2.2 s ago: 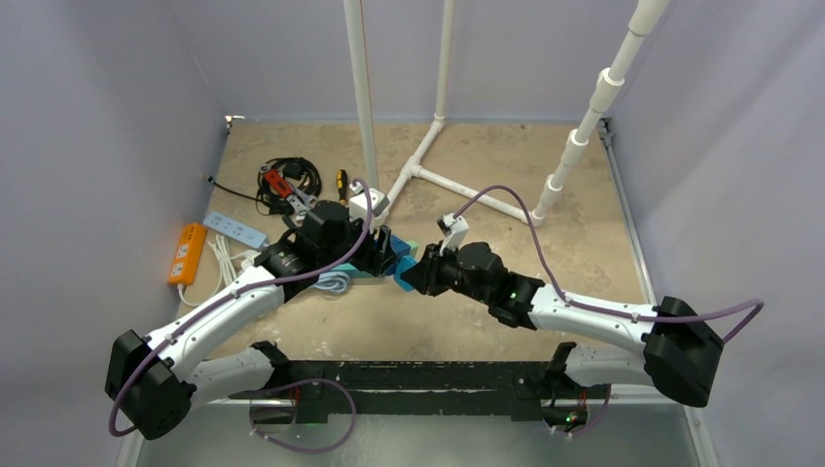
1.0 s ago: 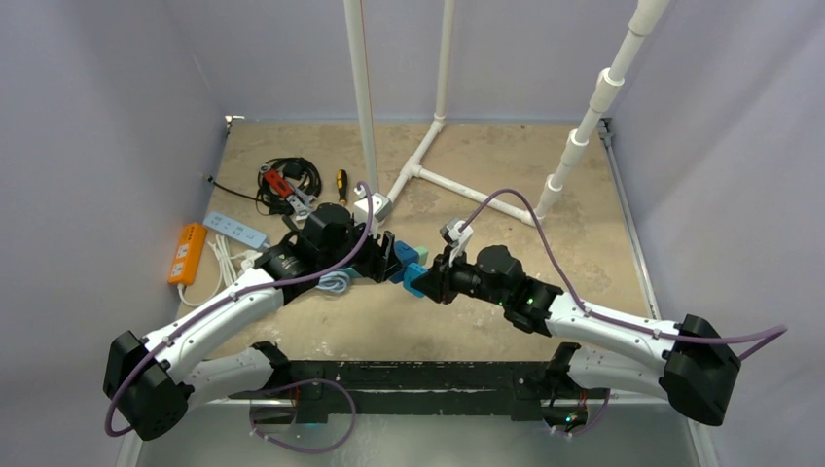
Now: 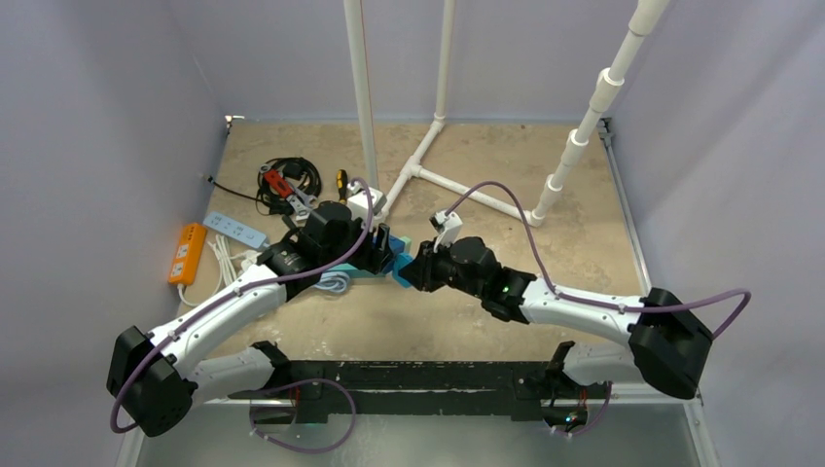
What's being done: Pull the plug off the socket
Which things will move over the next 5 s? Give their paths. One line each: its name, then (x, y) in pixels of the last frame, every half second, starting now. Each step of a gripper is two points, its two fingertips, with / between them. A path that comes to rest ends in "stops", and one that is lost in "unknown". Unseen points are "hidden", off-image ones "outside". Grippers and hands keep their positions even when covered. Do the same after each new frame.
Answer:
dark blue cube socket: (389, 254) (373, 249) (354, 236) (338, 225) (330, 222) (332, 224) (340, 226) (363, 234) (395, 257) (407, 277) (407, 285)
light blue plug: (404, 270) (405, 280) (401, 263) (390, 242) (361, 236) (355, 232) (369, 238) (384, 245) hidden (385, 245) (385, 245)
green plug: (404, 244) (387, 240) (367, 225) (349, 210) (338, 204) (341, 205) (354, 210) (384, 224) (423, 256) (437, 282) (438, 292)
robot's left gripper: (372, 243)/(391, 253) (357, 239)/(378, 248) (349, 233)/(372, 242) (317, 219)/(342, 223) (310, 216)/(335, 220) (315, 217)/(340, 222) (325, 218)/(348, 225) (345, 221)/(366, 232) (389, 248)/(397, 266) (400, 263)/(400, 285) (401, 269)/(399, 291)
robot's right gripper: (401, 270)/(406, 268) (402, 284)/(404, 280) (410, 274)/(414, 271) (384, 238)/(389, 236) (356, 236)/(361, 235) (345, 229)/(363, 226) (361, 235)/(387, 231) (409, 243)/(432, 232) (432, 277)/(445, 244) (431, 300)/(436, 267) (428, 299)/(429, 288)

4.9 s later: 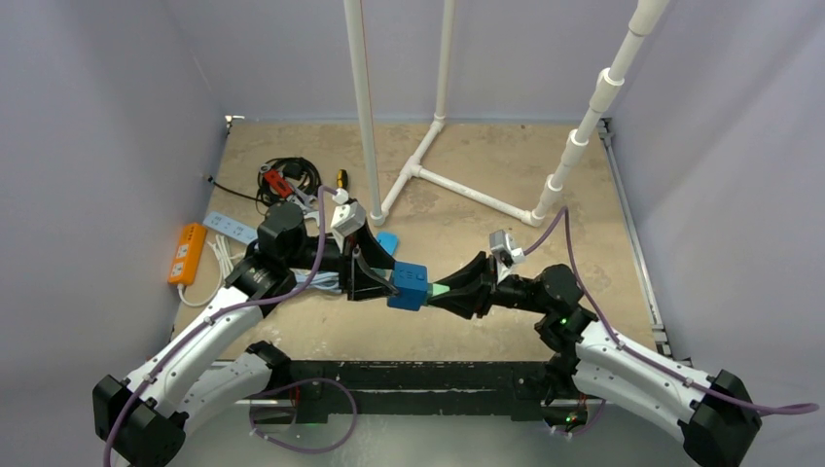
dark blue cube socket: (407, 285) (407, 285) (409, 279) (413, 272) (411, 260) (407, 256) (397, 260) (394, 262) (389, 264) stops
green plug: (438, 292) (438, 292) (439, 286) (442, 279) (434, 270) (426, 268) (414, 272) (409, 273) stops
robot's left gripper: (401, 268)/(399, 290) (400, 268)/(399, 289) (397, 258)/(401, 278) (396, 263)/(397, 267) (392, 246)/(406, 271) (391, 244)/(409, 265) (390, 238)/(411, 255) (389, 244)/(411, 258) (394, 250)/(408, 258) stops
robot's right gripper: (428, 298)/(429, 287) (428, 297)/(429, 287) (429, 290)/(431, 280) (432, 285)/(435, 276) (423, 273)/(429, 266) (418, 267)/(425, 262) (406, 273)/(414, 267) (400, 274)/(409, 268) stops

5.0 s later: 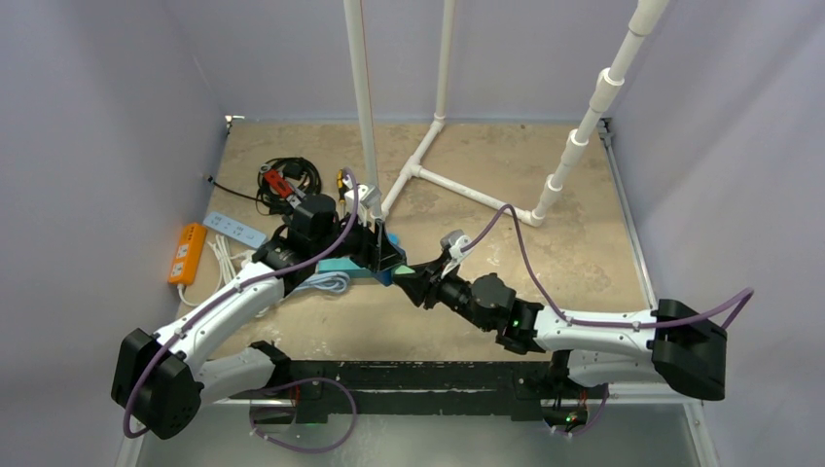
dark blue cube socket: (385, 264) (379, 265) (373, 266) (372, 259) (359, 250) (329, 234) (330, 223) (332, 223) (326, 232) stops
green plug: (404, 272) (398, 273) (392, 273) (402, 271) (406, 265) (418, 231) hidden hidden (404, 230) stops
robot's left gripper: (389, 247)/(404, 257) (383, 246)/(400, 255) (375, 249)/(393, 256) (374, 241)/(392, 250) (355, 230)/(375, 236) (320, 221)/(342, 219) (324, 215)/(345, 212) (324, 213)/(348, 210) (312, 208)/(346, 203) (281, 180)/(321, 176) (258, 192)/(299, 185)
robot's right gripper: (395, 276)/(402, 269) (391, 273)/(400, 267) (383, 276)/(393, 271) (395, 272)/(403, 267) (398, 270)/(405, 265) (410, 221)/(418, 219) (390, 226)/(397, 224) (386, 229)/(403, 225) (389, 221)/(416, 216) (390, 214)/(418, 202) (310, 269)/(327, 248)

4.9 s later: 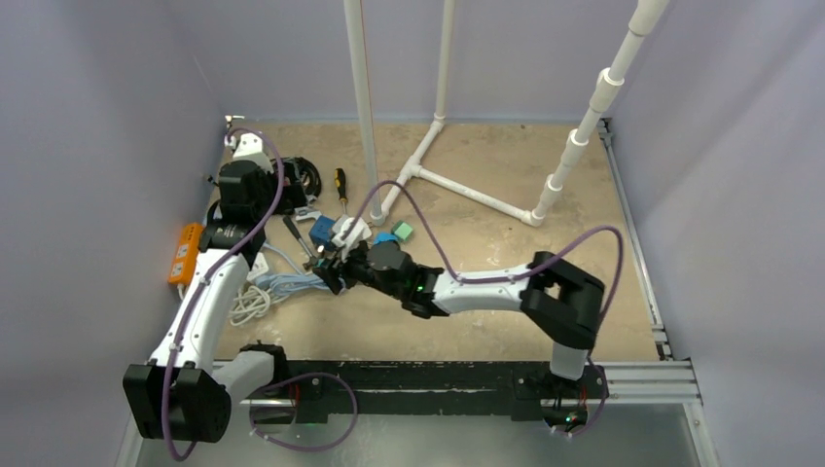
dark blue cube socket: (326, 232) (326, 232) (326, 232) (326, 232) (332, 225) (343, 217) (350, 209) stops
light blue plug: (385, 245) (385, 245) (385, 245) (385, 245) (388, 248) (407, 249) hidden (425, 244) stops
teal power strip: (352, 267) (352, 267) (352, 267) (363, 268) (417, 292) (459, 292) hidden hidden hidden hidden hidden
coiled light blue cable: (307, 284) (307, 284) (307, 284) hidden (367, 310) (408, 295) (419, 289) (423, 286) (423, 286) (426, 286) (430, 286)
orange power strip: (187, 254) (187, 254) (187, 254) (189, 252) hidden (237, 283) (245, 287) stops
pale blue power strip: (235, 230) (235, 230) (235, 230) (260, 231) (306, 242) (333, 241) (339, 237) stops
white cube socket: (254, 266) (254, 266) (254, 266) (269, 268) (321, 281) (363, 270) (373, 268) (376, 267) hidden hidden hidden
coiled white cable: (240, 284) (240, 284) (240, 284) (255, 296) (308, 305) (356, 294) (366, 292) stops
white square adapter: (357, 230) (357, 230) (357, 230) (357, 230) (360, 230) (375, 223) (382, 220) stops
pink plug: hidden (356, 253) (356, 253) (356, 253) (366, 254) (387, 257) hidden hidden (406, 250) stops
small hammer: (303, 243) (303, 243) (303, 243) (303, 243) (325, 245) (353, 240) (357, 233) stops
robot's left gripper: (261, 192)/(302, 185) (249, 194)/(290, 185) (250, 194)/(291, 185) (247, 191)/(288, 182) (253, 190)/(293, 182) (265, 190)/(304, 183) (276, 194)/(315, 189) (280, 194)/(317, 190) (280, 194)/(318, 190) (285, 195)/(321, 191) (296, 197)/(331, 195)
robot's right gripper: (315, 268)/(332, 246) (299, 291)/(309, 269) (297, 290)/(305, 270) (309, 289)/(310, 286) (359, 305)/(362, 302) (402, 282)/(406, 281) (391, 252)/(423, 243) (363, 258)/(393, 241) (352, 268)/(381, 250) (358, 264)/(383, 252) (360, 262)/(382, 251)

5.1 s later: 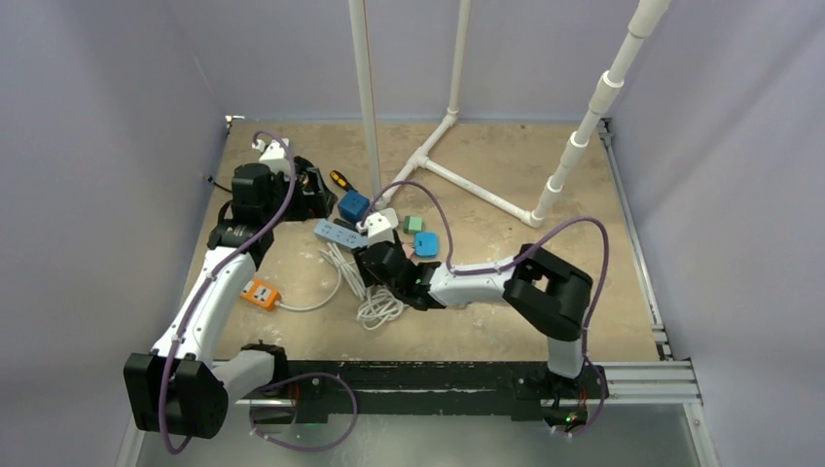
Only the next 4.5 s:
light blue plug: (425, 244) (438, 239) stops
teal power strip: hidden (507, 272) (499, 273) (494, 274) (494, 275) (494, 275) (490, 270) (484, 263) (478, 258) (472, 255)
coiled light blue cable: (431, 286) (457, 285) (460, 290) (456, 293) (456, 293) (456, 293) (453, 291) (448, 287) (442, 286) (436, 289)
orange power strip: (249, 290) (278, 294) (287, 300) (287, 312) (288, 317) stops
pale blue power strip: (346, 237) (367, 244) (375, 252) (377, 256) (379, 257) (380, 258) (374, 257) (364, 256) (356, 255) (351, 254)
white cube socket: hidden (410, 270) (407, 281) (405, 290) (405, 291) (406, 290) (402, 286) (396, 280) (393, 281) (393, 286)
coiled white cable: (370, 293) (390, 291) (390, 299) (386, 306) (387, 307) (388, 307) (386, 304) stops
pink plug: (406, 250) hidden (429, 252) (428, 252) (428, 253) (428, 253) (428, 253) (428, 253) hidden hidden
small hammer: (358, 231) (382, 239) (394, 243) stops
robot's left gripper: (301, 198)/(336, 197) (342, 221)/(369, 228) (368, 228)/(391, 248) (393, 257)/(410, 280) (398, 265)/(410, 282) (397, 265)/(404, 280) (403, 277)/(404, 280) (386, 270)/(389, 273) (379, 268)/(383, 273) (387, 277)/(390, 282)
robot's right gripper: (366, 262)/(387, 252) (399, 261)/(420, 248) (393, 276)/(414, 260) (393, 288)/(413, 270) (394, 289)/(414, 272) (395, 285)/(417, 268) (397, 285)/(419, 269) (388, 291)/(421, 267) (414, 253)/(438, 242) (392, 266)/(411, 266)

